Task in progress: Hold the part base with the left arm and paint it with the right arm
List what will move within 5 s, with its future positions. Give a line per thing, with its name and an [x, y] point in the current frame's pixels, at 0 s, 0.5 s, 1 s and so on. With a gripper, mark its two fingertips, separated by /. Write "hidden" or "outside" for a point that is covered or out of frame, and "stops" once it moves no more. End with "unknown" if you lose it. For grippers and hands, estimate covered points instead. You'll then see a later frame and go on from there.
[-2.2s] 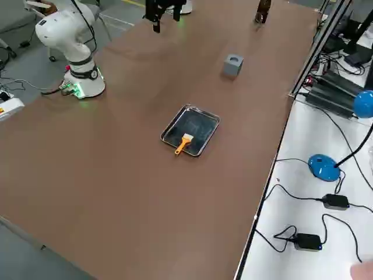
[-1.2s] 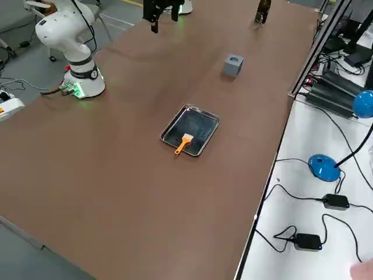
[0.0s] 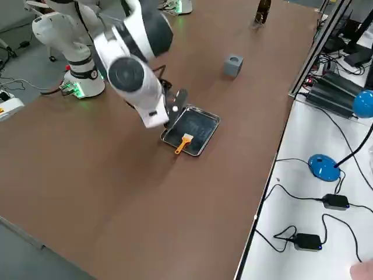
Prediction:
robot's left gripper: outside [241, 11]/[248, 9] [239, 27]/[242, 27] [238, 43]/[238, 43] [236, 50]/[236, 50] [235, 51]/[235, 51] stops
robot's right gripper: [157, 118]/[167, 96] [168, 141]/[179, 124] [174, 153]/[183, 136] [176, 159]/[183, 142] [177, 158]/[183, 142] [179, 154]/[184, 139] [180, 151]/[184, 140] [181, 148]/[183, 142] [182, 146]/[182, 144] [183, 143]/[183, 143] [186, 125]/[186, 124]

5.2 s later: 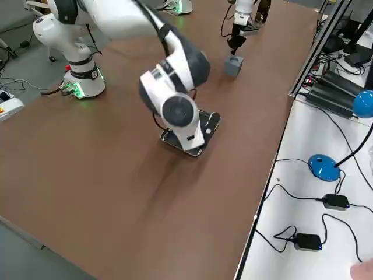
orange paintbrush: hidden hidden [185, 129] [187, 129] [189, 129] [191, 129] [196, 122] [195, 124] [194, 126] [193, 128] [190, 129]
robot's right gripper: [188, 125]/[189, 124] [191, 129]/[191, 128] [188, 123]/[189, 122] [191, 121]/[191, 120] [191, 123]/[192, 123] [194, 121]/[195, 121] [200, 111]/[200, 111] [201, 99]/[202, 99] [200, 107]/[200, 106] [195, 122]/[195, 121] [186, 133]/[186, 132]

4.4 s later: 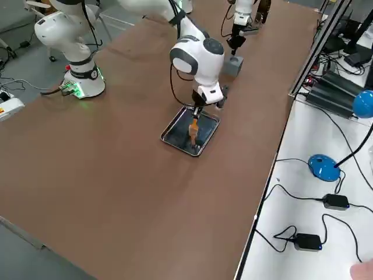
orange paintbrush: [194, 127] [191, 129] [188, 131] hidden hidden hidden [238, 87] [237, 83] [236, 80] [235, 76] [232, 76]
robot's right gripper: [196, 118]/[197, 117] [187, 132]/[187, 131] [191, 123]/[191, 122] [213, 100]/[213, 100] [227, 90]/[227, 89] [234, 95]/[234, 95] [235, 91]/[234, 91] [234, 83]/[234, 82] [234, 83]/[234, 82] [233, 80]/[232, 80] [228, 81]/[227, 81]

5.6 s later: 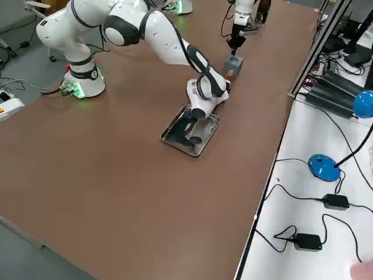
orange paintbrush: [228, 76] [226, 74] [223, 72] [220, 71] [224, 71] [229, 71] [234, 72] [243, 76] hidden hidden hidden
robot's right gripper: [224, 80]/[224, 80] [221, 77]/[220, 77] [218, 75]/[217, 75] [218, 75]/[217, 75] [219, 76]/[219, 76] [225, 77]/[224, 76] [232, 76]/[231, 76] [239, 78]/[239, 77] [233, 94]/[232, 94] [202, 110]/[202, 109] [186, 126]/[186, 125]

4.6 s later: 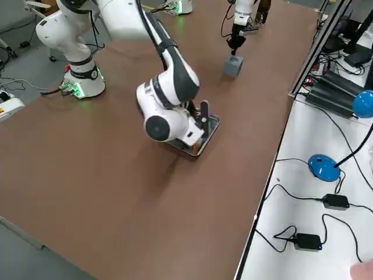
robot's left gripper: [233, 53]/[233, 53] [233, 53]/[234, 53] [233, 53]/[234, 53] [233, 53]/[234, 53] [233, 53]/[234, 53] [233, 52]/[235, 52] [240, 31]/[249, 29] outside outside outside outside
robot's right gripper: [196, 116]/[196, 115] [183, 129]/[184, 128] [177, 143]/[178, 142] [178, 147]/[179, 146] [177, 150]/[178, 148] [177, 153]/[178, 148] [176, 156]/[180, 145] [170, 158]/[177, 137] [176, 115]/[187, 95] [172, 54]/[186, 40] [161, 32]/[176, 20]

